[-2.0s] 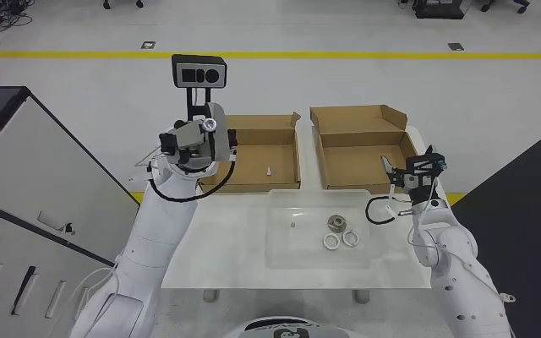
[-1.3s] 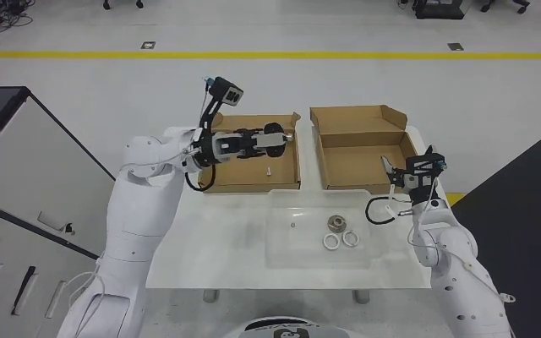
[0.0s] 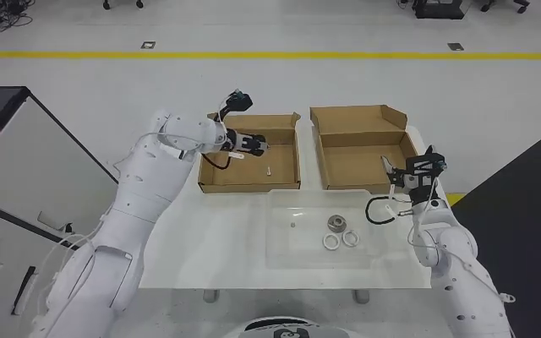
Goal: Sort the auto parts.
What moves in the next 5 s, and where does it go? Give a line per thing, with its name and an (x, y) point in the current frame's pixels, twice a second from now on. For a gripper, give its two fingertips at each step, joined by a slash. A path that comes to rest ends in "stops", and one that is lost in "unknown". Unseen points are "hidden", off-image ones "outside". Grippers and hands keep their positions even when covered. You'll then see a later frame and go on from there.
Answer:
small silver screw: (268, 147) hidden hidden hidden (249, 170) hidden hidden hidden hidden hidden (249, 170)
robot's left gripper: (268, 147)/(269, 147) (250, 158)/(250, 158) (248, 167)/(249, 167) (236, 164)/(263, 170) (232, 140)/(270, 150) (264, 146)/(294, 170) (267, 169)/(294, 202) (285, 177)/(305, 221) (297, 195)/(307, 244) (294, 207)/(299, 242) (293, 213)/(296, 238)

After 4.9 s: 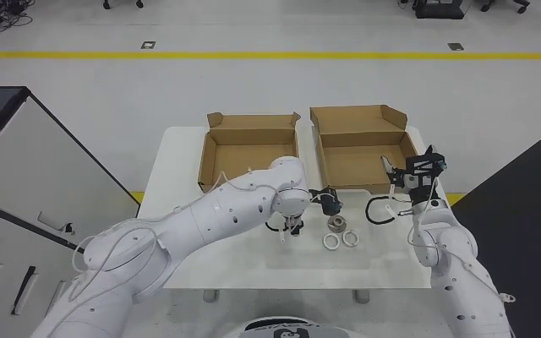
small silver screw: hidden hidden hidden hidden hidden hidden hidden hidden (328, 179) (318, 170) (267, 141)
robot's left gripper: (293, 212)/(297, 240) (292, 213)/(296, 236) (292, 216)/(295, 235) (295, 224)/(295, 224) (306, 218)/(306, 219) (306, 220)/(306, 221) (312, 206)/(312, 207) (319, 190)/(319, 191) (329, 180)/(328, 181) (325, 170)/(325, 171) (278, 143)/(276, 143)

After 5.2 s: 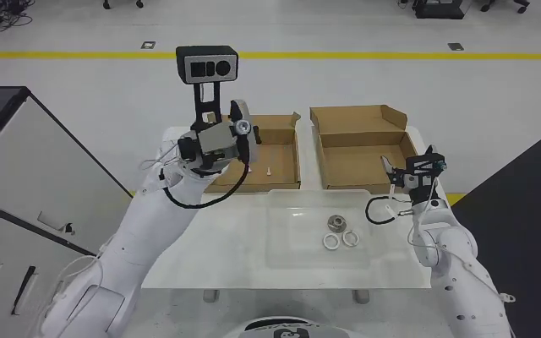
small silver screw: (243, 128) (249, 132) (255, 137) (257, 139) (243, 133) (249, 131) (300, 140) (306, 144) (278, 145) (249, 147) hidden
robot's left gripper: (248, 127)/(245, 128) (278, 141)/(276, 141) (255, 134)/(253, 134) (274, 144)/(272, 145) (240, 131)/(238, 131) (239, 130)/(237, 131) (314, 142)/(313, 142) (309, 144)/(310, 145) (272, 148)/(272, 148) (248, 150)/(249, 150) (238, 149)/(239, 149)

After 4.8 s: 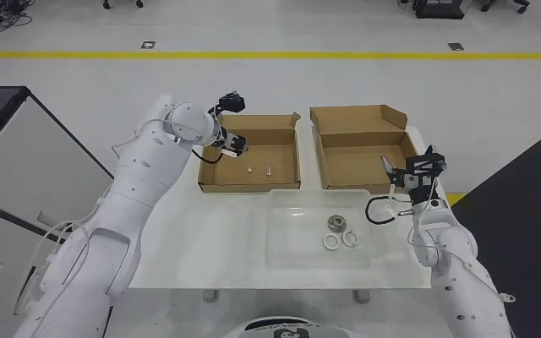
robot's left gripper: (247, 150)/(247, 150) (231, 154)/(232, 154) (229, 160)/(230, 161) (229, 165)/(232, 165) (219, 152)/(255, 157) (249, 135)/(273, 144) (251, 157)/(264, 176) (244, 180)/(250, 209) stops
robot's right gripper: (380, 159)/(435, 152) (380, 159)/(435, 152) (380, 159)/(435, 152) (380, 159)/(435, 152) (380, 159)/(435, 152) (380, 159)/(435, 152) (380, 159)/(435, 152) (380, 159)/(435, 152) (374, 163)/(427, 146) (367, 191)/(401, 147) (354, 222)/(368, 169)

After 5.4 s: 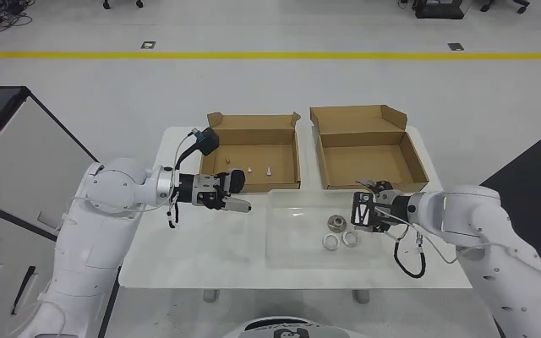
white ring: (331, 242) (331, 242) (331, 242) (331, 242) (331, 242) (331, 242) (331, 242) (329, 242) (327, 242) (325, 240) (322, 233)
robot's right gripper: (355, 233)/(363, 179) (351, 236)/(357, 181) (352, 250)/(344, 194) (348, 254)/(338, 198) (339, 240)/(333, 206) (334, 240)/(327, 215) (331, 241)/(325, 220) (329, 244)/(322, 222) (325, 245)/(319, 224) (324, 242)/(321, 230) (321, 229)/(320, 229)

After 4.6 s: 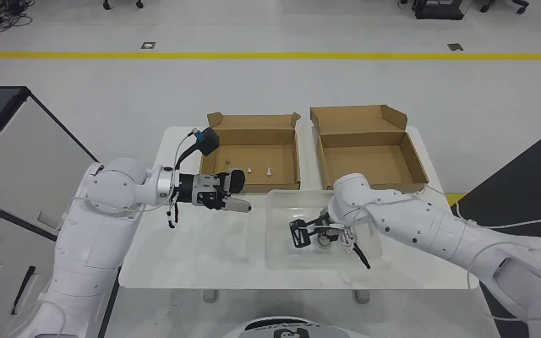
white ring: (325, 240) (321, 231) (325, 219) (322, 204) (322, 194) (321, 190) (366, 170) (411, 150) (456, 130) (380, 141) (423, 129)
robot's right gripper: (323, 237)/(322, 234) (319, 225)/(319, 224) (325, 209)/(325, 208) (319, 197)/(319, 197) (316, 187)/(316, 187) (305, 183)/(304, 183) (306, 182)/(306, 182) (339, 153)/(339, 153) (418, 131)/(417, 131) (354, 137)/(353, 137) (391, 129)/(390, 129)

